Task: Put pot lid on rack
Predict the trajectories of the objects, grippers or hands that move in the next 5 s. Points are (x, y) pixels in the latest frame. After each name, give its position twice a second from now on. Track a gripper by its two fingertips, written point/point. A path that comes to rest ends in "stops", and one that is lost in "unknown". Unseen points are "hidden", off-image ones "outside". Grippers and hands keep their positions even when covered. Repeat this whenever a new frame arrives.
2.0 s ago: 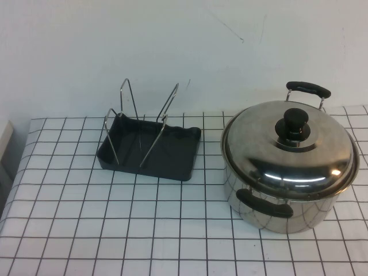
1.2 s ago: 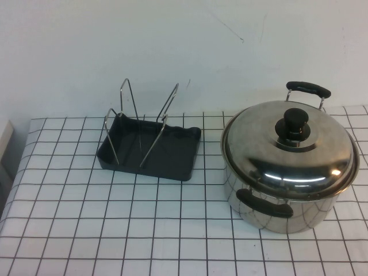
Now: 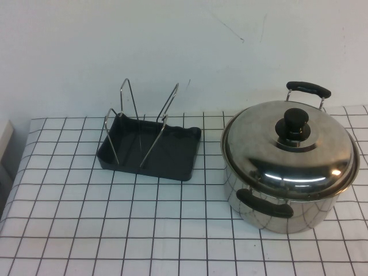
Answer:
steel pot lid with black knob: (289, 147) (289, 147) (289, 147) (289, 147) (289, 147) (279, 143) (263, 135) (247, 128) (180, 166) (147, 173) (137, 153)
robot's left gripper: outside outside outside outside outside (13, 180)/(14, 180) (16, 182)/(16, 182) (8, 165)/(8, 165) (53, 178)/(18, 154) (65, 188)/(37, 174) (68, 193)/(47, 176)
robot's right gripper: outside outside outside outside (303, 92)/(303, 92) (268, 111)/(298, 89) (267, 118)/(282, 107) (264, 91)/(279, 78) (169, 149)/(180, 113) (140, 156)/(154, 116) (151, 81)/(171, 44)

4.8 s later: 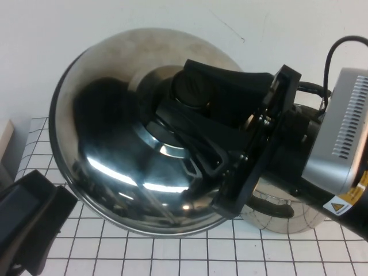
steel pot lid with black knob: (153, 133) (113, 184) (74, 185) (83, 92) (125, 92) (128, 83) (132, 74) (141, 82) (143, 95) (139, 105) (139, 104)
robot's left gripper: (69, 192)/(46, 177) (59, 182)/(35, 170) (36, 171)/(30, 170) (79, 43)/(81, 41) (175, 47)/(179, 46) (168, 52)/(169, 52) (153, 42)/(154, 42) (163, 49)/(163, 48) (162, 66)/(162, 66) (154, 77)/(166, 71) (151, 77)/(172, 74)
robot's right gripper: (161, 92)/(182, 59) (114, 151)/(125, 109) (105, 166)/(116, 122) (152, 86)/(172, 41) (244, 94)/(253, 77) (244, 86)/(245, 83) (362, 60)/(362, 60) (358, 102)/(358, 102) (358, 102)/(358, 102) (356, 105)/(356, 105) (353, 113)/(353, 113)

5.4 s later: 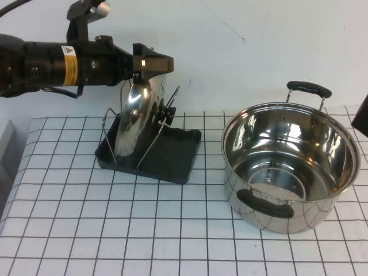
robot's left gripper: (150, 67)/(172, 64) (116, 67)/(134, 57) (94, 27)/(97, 26) outside outside outside outside (35, 226)/(35, 226) (35, 264)/(35, 264) outside outside
robot's right gripper: (351, 119)/(351, 119) (348, 127)/(348, 127) (355, 106)/(355, 106) outside outside outside outside outside stops

